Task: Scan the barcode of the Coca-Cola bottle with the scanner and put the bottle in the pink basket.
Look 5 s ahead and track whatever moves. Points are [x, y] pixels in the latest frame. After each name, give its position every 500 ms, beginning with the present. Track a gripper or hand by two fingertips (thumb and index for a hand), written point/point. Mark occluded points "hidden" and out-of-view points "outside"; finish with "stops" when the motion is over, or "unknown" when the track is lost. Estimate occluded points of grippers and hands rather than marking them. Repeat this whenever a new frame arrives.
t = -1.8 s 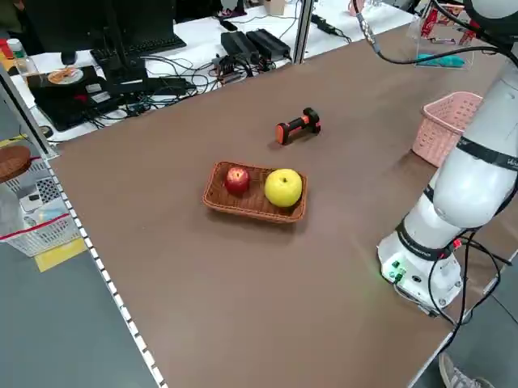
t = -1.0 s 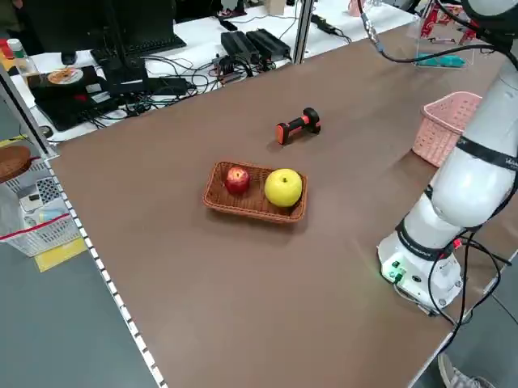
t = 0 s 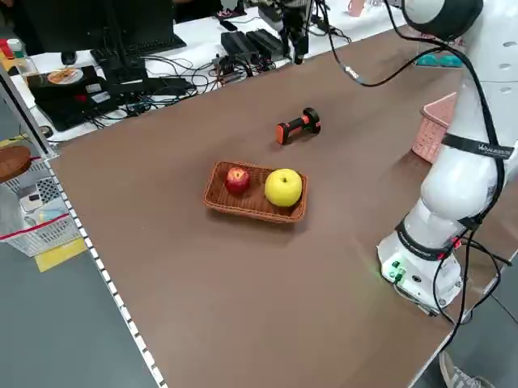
black and orange barcode scanner: [298, 125] [298, 125] [298, 125] [298, 125] [298, 125] [298, 125] [298, 125] [298, 125] [297, 125] [299, 115] [309, 93]
red Coca-Cola bottle: [429, 23] hidden hidden hidden hidden hidden hidden hidden hidden [402, 51] [396, 53]
left gripper: [286, 55]/[298, 64] [283, 87]/[298, 100] [287, 99]/[303, 112] [289, 108]/[306, 122] [288, 110]/[305, 124] [287, 113]/[304, 127] [287, 115]/[303, 129] [288, 117]/[302, 129] [291, 119]/[300, 128] [298, 112]/[302, 118] [308, 90]/[312, 96]
hand on the right: outside outside outside [173, 30]/[185, 32] [173, 31]/[185, 33] [173, 31]/[185, 33] [173, 31]/[185, 33] outside outside [155, 39]/[161, 43] [160, 37]/[168, 40]

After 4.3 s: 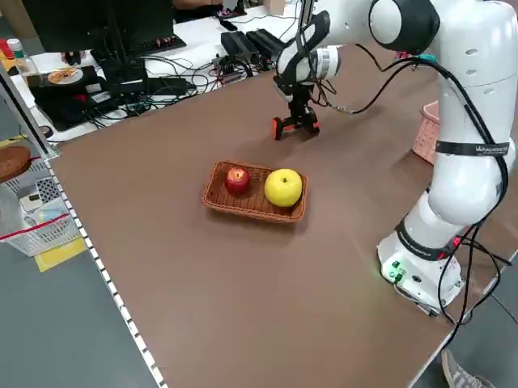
black and orange barcode scanner: [295, 124] [305, 102] [315, 79] [325, 57] [335, 59] [339, 60] [338, 61] [337, 62] [337, 62] [337, 62] [322, 76]
red Coca-Cola bottle: [404, 51] [398, 52] [393, 54] [387, 55] [382, 59] [380, 60] [380, 59] [380, 58] [382, 59] [384, 60] hidden
left gripper: [294, 120]/[298, 127] [304, 99]/[308, 105] [314, 77]/[318, 83] [325, 55]/[329, 61] [334, 57]/[338, 63] [337, 58]/[341, 64] [336, 59]/[340, 65] [335, 60]/[339, 66] [335, 60]/[339, 66] [335, 60]/[339, 66] [321, 73]/[325, 79]
hand on the right: [152, 40]/[159, 44] [158, 38]/[165, 41] [164, 36]/[172, 39] [170, 34]/[178, 36] [169, 34]/[177, 36] [168, 34]/[176, 36] [168, 34]/[176, 36] [168, 34]/[176, 36] [168, 34]/[177, 36] [168, 34]/[177, 36] outside

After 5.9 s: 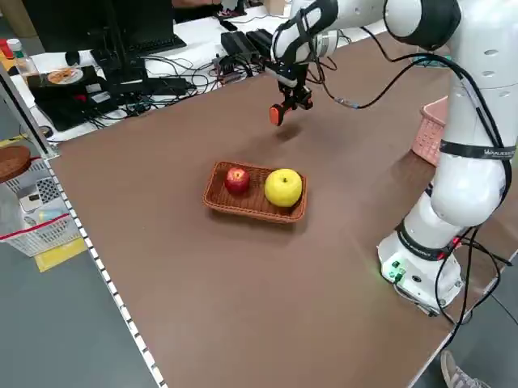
black and orange barcode scanner: [291, 106] [293, 112] [295, 118] [297, 124] stops
left gripper: [289, 103]/[294, 109] [291, 109]/[296, 115] [293, 115]/[298, 122] [295, 121]/[300, 128] [289, 113]/[298, 122] [284, 104]/[295, 117] [248, 100]/[262, 100] [214, 87]/[232, 75] [223, 42]/[248, 33] [258, 23]/[281, 14] [273, 18]/[295, 8]

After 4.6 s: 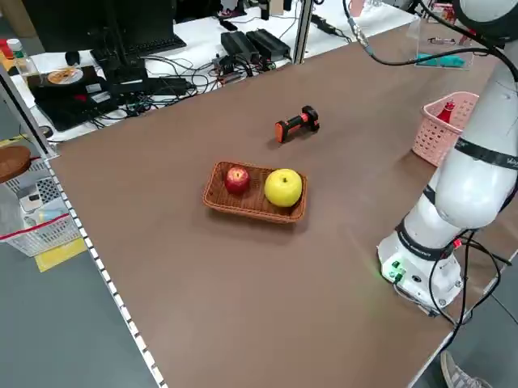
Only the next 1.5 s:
left gripper: [265, 19]/[287, 10] [275, 18]/[297, 7] outside outside

